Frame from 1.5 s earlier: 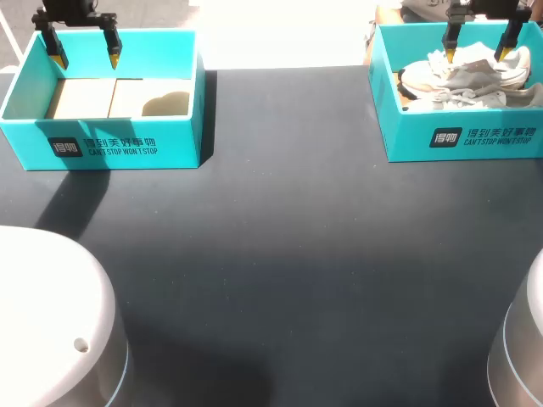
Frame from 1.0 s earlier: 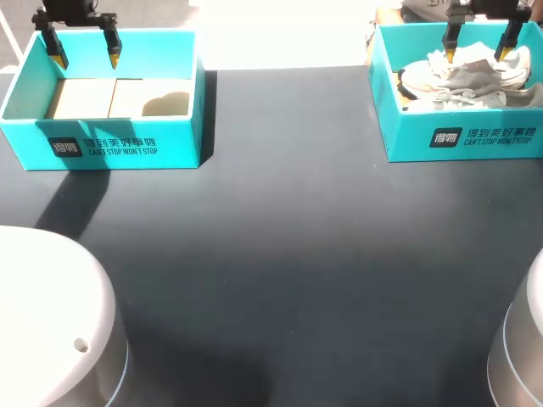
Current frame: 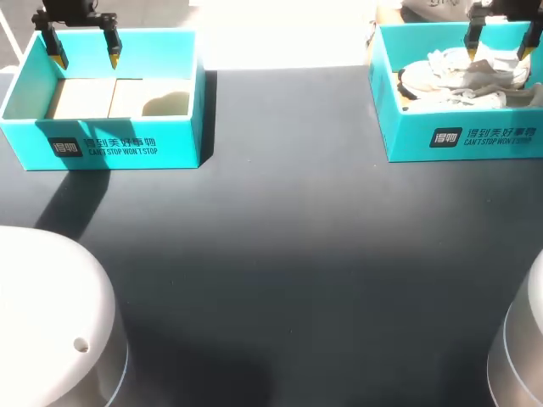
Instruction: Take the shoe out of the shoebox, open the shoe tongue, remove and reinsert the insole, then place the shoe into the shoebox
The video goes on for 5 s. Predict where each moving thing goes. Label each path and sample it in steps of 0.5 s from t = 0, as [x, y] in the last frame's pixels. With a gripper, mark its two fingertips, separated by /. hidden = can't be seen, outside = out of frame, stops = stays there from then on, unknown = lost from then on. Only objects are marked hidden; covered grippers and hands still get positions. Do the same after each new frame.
white sneaker: [475, 106] [475, 106] [475, 106] [475, 106] [475, 106] [475, 106] [470, 91] [475, 60] [474, 35] [446, 44] [406, 90]
robot's right gripper: [472, 64]/[516, 62] [511, 77]/outside [521, 84]/outside [521, 93]/outside [524, 101]/outside [519, 110]/[541, 108] [528, 105]/[533, 104] [541, 67]/outside outside [520, 47]/[524, 46] [484, 83]/[488, 82]

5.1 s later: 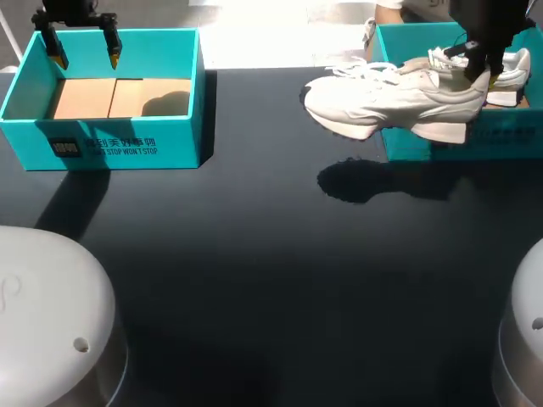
white sneaker: [397, 101] [377, 138] [356, 175] [334, 216] [325, 241] [324, 249] stops
robot's right gripper: [476, 97]/[480, 95] [452, 140]/[456, 138] [446, 155]/[450, 153] [409, 205]/[413, 203] [402, 230]/[406, 228] [382, 228]/[405, 216] [387, 217]/[416, 190] [399, 214]/[416, 187] [414, 221]/[414, 184] [431, 231]/[424, 192] [448, 238]/[440, 199]

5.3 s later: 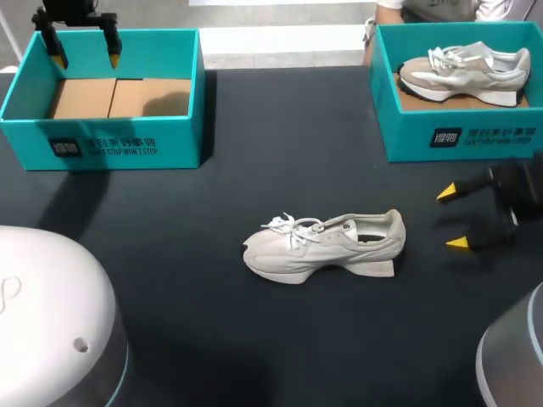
robot's right gripper: [447, 247]/[439, 206] [445, 253]/[438, 212] [432, 262]/[426, 222] [412, 259]/[405, 221] [413, 260]/[404, 221] [413, 260]/[404, 221] [405, 272]/[396, 234] [389, 272]/[382, 234] [380, 271]/[377, 235] [377, 270]/[373, 239] [377, 270]/[373, 239]

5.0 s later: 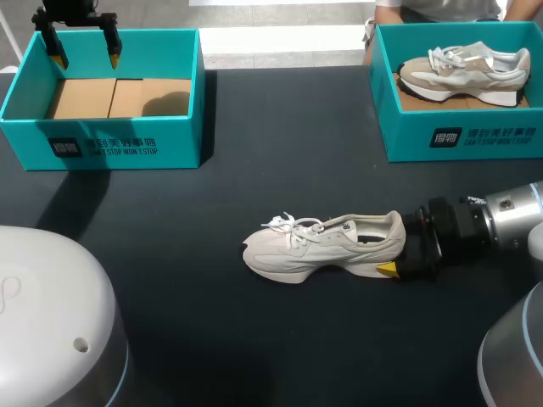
robot's left gripper: [70, 71]/[114, 70] [87, 69]/[131, 65] [154, 91]/[199, 85] [165, 91]/[210, 85] [222, 122]/[269, 114] [253, 146]/[299, 134] [281, 169]/[331, 160] [320, 193]/[369, 187] [339, 222]/[387, 221] [331, 231]/[377, 233] [316, 223]/[359, 230]

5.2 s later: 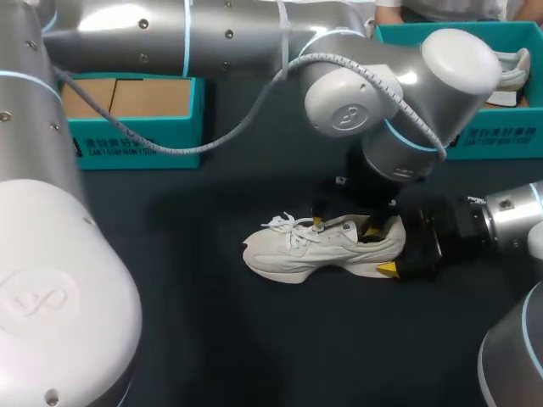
robot's left gripper: [318, 225]/[360, 232] [304, 228]/[343, 240] [305, 223]/[334, 232] [327, 221]/[329, 221] [292, 217]/[294, 217] [287, 220]/[289, 220] [272, 219]/[275, 219] [256, 239]/[258, 239] [250, 253]/[261, 252] [235, 245]/[280, 241] [252, 215]/[301, 206]

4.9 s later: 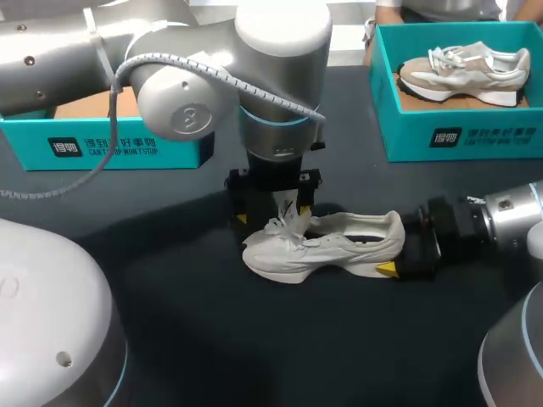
robot's left gripper: [247, 220]/[295, 213] [276, 192]/[328, 195] [331, 188]/[350, 196] [342, 190]/[343, 190] [370, 188]/[370, 188] [389, 206]/[389, 207] [392, 215]/[392, 215] [383, 221]/[383, 222] [355, 233]/[355, 234] [352, 246]/[352, 246] [348, 255]/[348, 256]

